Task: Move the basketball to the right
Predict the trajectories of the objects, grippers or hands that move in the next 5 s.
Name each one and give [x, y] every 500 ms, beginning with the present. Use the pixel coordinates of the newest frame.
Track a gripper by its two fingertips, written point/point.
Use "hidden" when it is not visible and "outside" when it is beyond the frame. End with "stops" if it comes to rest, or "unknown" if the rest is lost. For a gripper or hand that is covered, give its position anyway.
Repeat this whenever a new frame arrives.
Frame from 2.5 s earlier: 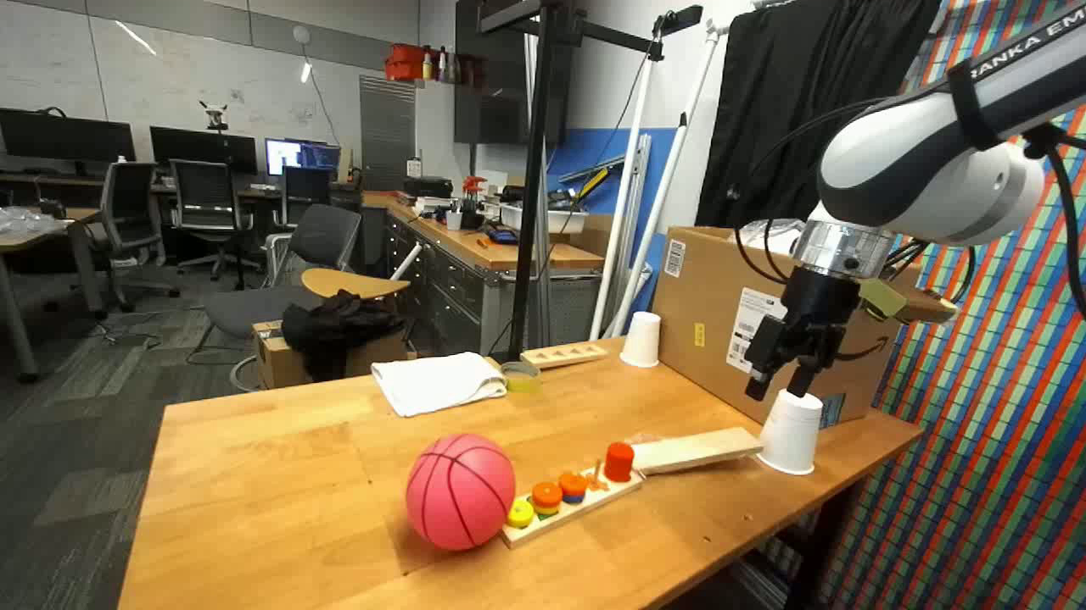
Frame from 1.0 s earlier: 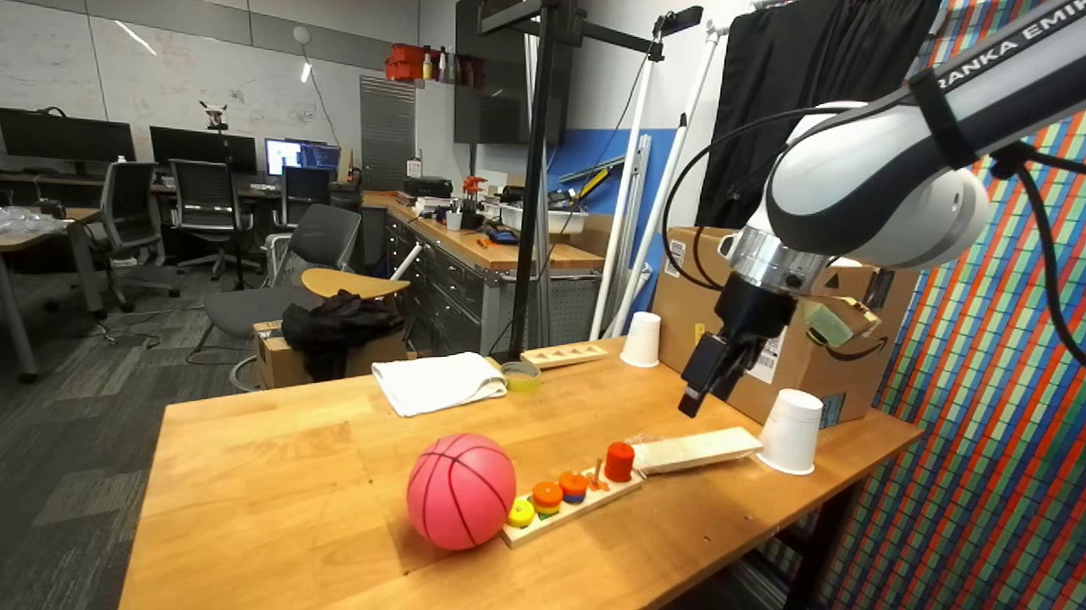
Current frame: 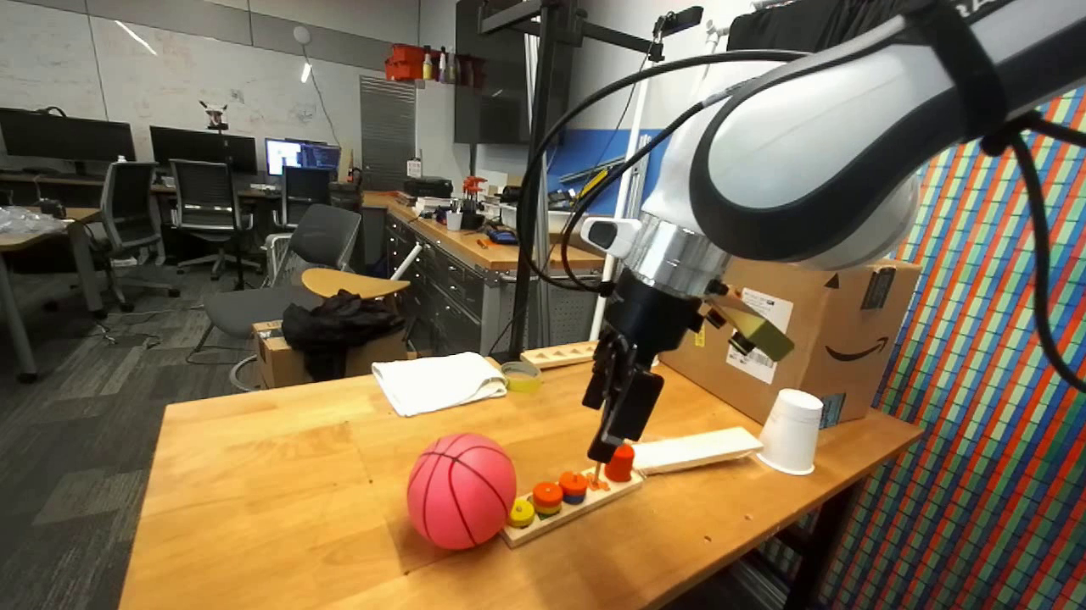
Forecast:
pink basketball: [460, 491] [460, 491] [460, 491] [468, 486] [477, 481] [490, 470] [519, 442] [540, 420] [524, 424] [484, 440] [429, 476]
wooden ring stacking toy: [574, 495] [574, 495] [574, 495] [576, 493] [578, 491] [583, 488] [594, 482] [602, 476] stops
light wooden plank: [692, 449] [692, 449] [692, 449] [694, 449] [696, 449] [700, 448] [714, 445] [725, 442] stops
white cup: [789, 432] [789, 432] [789, 432] [789, 432] [789, 432] [791, 432] [802, 431] [811, 430] stops
gripper: [591, 407]/[599, 457] [515, 396]/[541, 450] [406, 448]/[459, 516] [298, 532]/[388, 592] [271, 492]/[373, 514] [425, 466]/[497, 471] [480, 377]/[536, 388] [533, 328]/[580, 343] [531, 344]/[578, 363] [505, 321]/[559, 346] [495, 351]/[555, 379]

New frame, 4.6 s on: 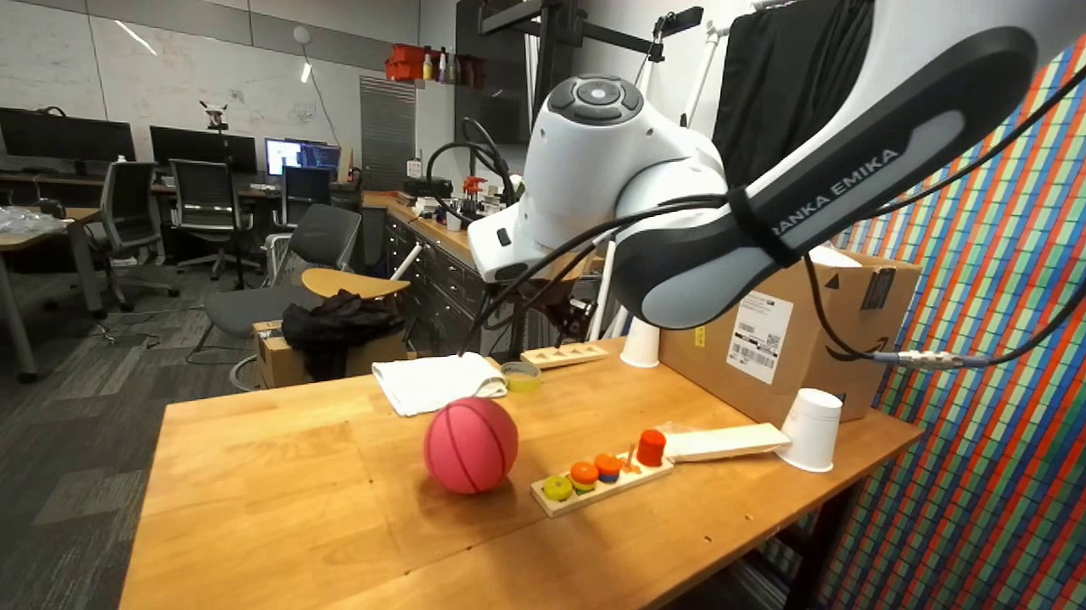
pink basketball: [470, 446] [419, 484] [420, 497] [447, 497] [473, 498] [461, 494] [461, 485] [502, 473] [507, 457] [501, 437] [495, 430]
gripper: [500, 315]/[555, 341] [496, 369]/[557, 397] [477, 421]/[553, 438] [477, 416]/[563, 417] [493, 456]/[576, 444] [498, 469]/[578, 449] [507, 476]/[586, 449] [518, 485]/[593, 457] [512, 439]/[581, 427] [498, 385]/[559, 387] [547, 369]/[600, 374]

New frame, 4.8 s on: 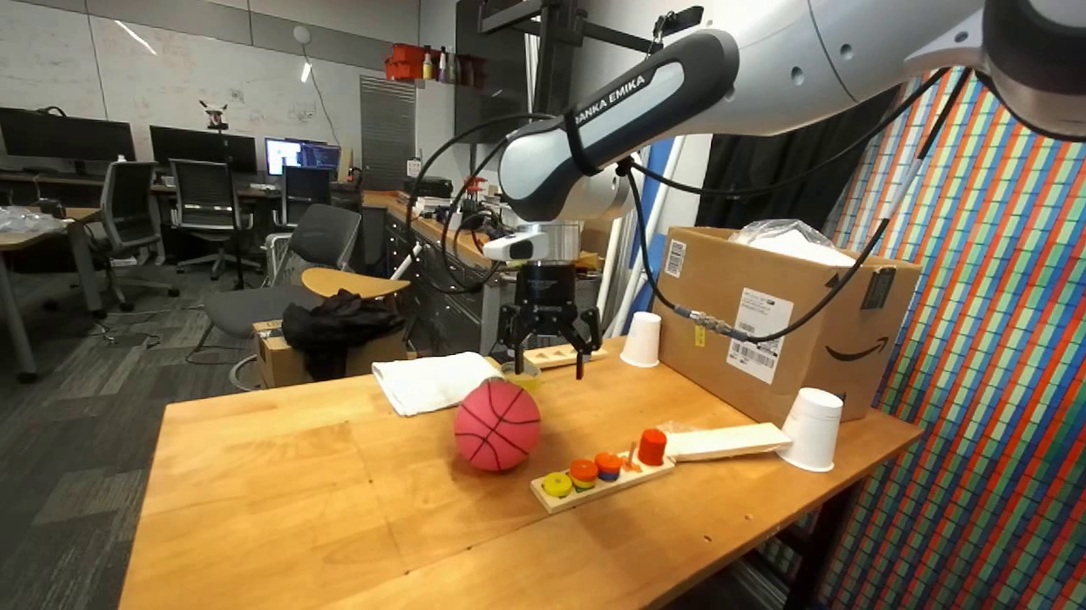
pink basketball: [497, 425] [492, 440] [483, 478] [467, 503] [440, 472] [439, 457] [462, 468] [458, 470] [449, 472] [446, 474] [459, 482]
gripper: [523, 374]/[579, 378] [569, 362]/[619, 369] [571, 367]/[621, 373] [557, 369]/[612, 375] [553, 388]/[616, 388] [567, 446]/[637, 433] [581, 480]/[657, 453] [590, 506]/[668, 462] [568, 517]/[648, 473] [492, 486]/[579, 463] [428, 490]/[522, 475]

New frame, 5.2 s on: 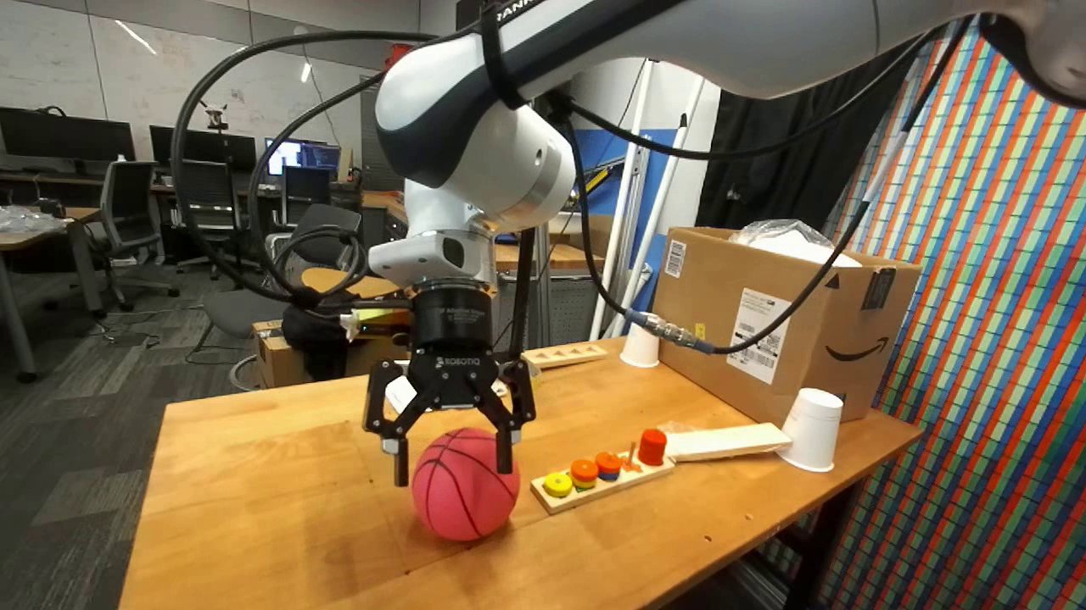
pink basketball: [465, 485] [457, 478] [458, 464] [463, 445] [489, 422] [514, 400] [558, 390] [631, 379] [654, 383] [674, 390] [687, 395]
gripper: [410, 488]/[505, 474] [401, 499]/[492, 486] [383, 486]/[467, 478] [420, 439]/[489, 432] [468, 406]/[527, 400] [518, 367]/[568, 358] [558, 319]/[605, 315] [553, 322]/[601, 322] [553, 351]/[603, 354] [574, 358]/[622, 366] [598, 357]/[641, 371]

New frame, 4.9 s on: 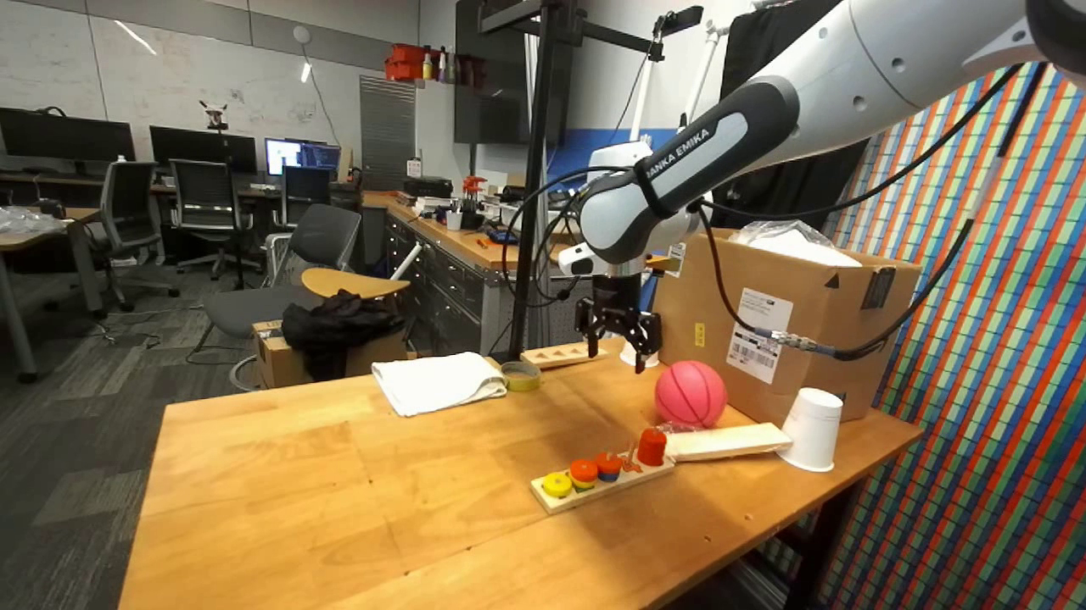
pink basketball: [691, 395] [665, 397] [654, 401] [654, 400] [669, 400] [672, 399] [670, 384] [673, 380] [685, 393] [669, 395] [664, 401]
gripper: [595, 357]/[639, 371] [606, 362]/[649, 377] [604, 383]/[648, 397] [606, 396]/[651, 406] [617, 400]/[662, 409] [630, 403]/[673, 410] [636, 347]/[676, 357] [636, 294]/[676, 309] [631, 345]/[672, 362] [616, 362]/[662, 376] [607, 379]/[651, 400]

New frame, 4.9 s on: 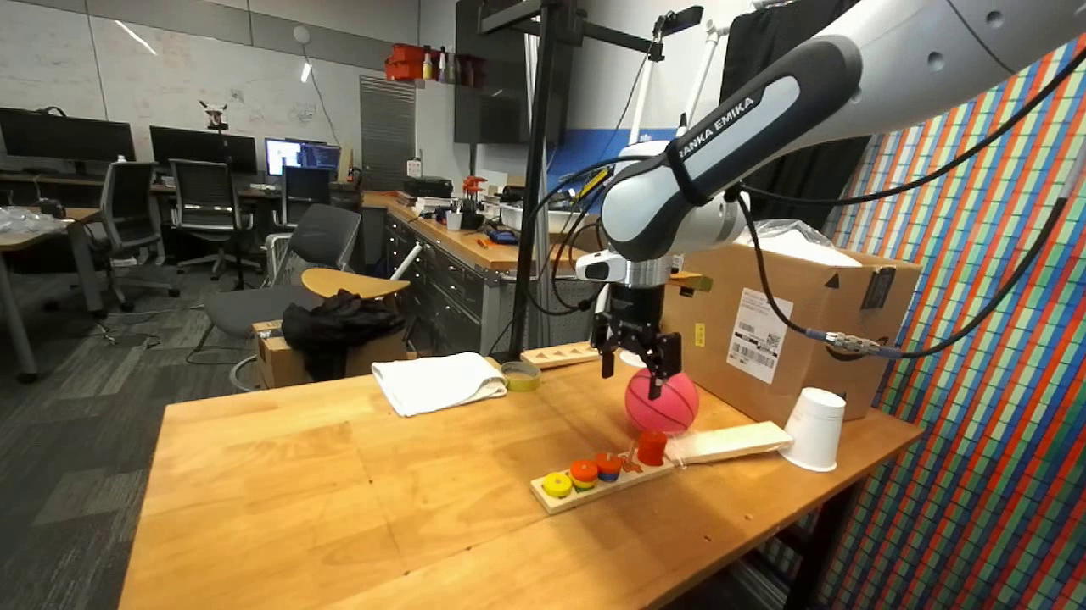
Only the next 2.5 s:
pink basketball: [662, 402] [676, 398] [690, 395] [699, 382] [678, 373] [667, 368]
gripper: [610, 378]/[654, 397] [614, 410]/[659, 430] [637, 409]/[681, 426] [679, 327]/[716, 347] [680, 311]/[714, 335] [679, 320]/[714, 345]

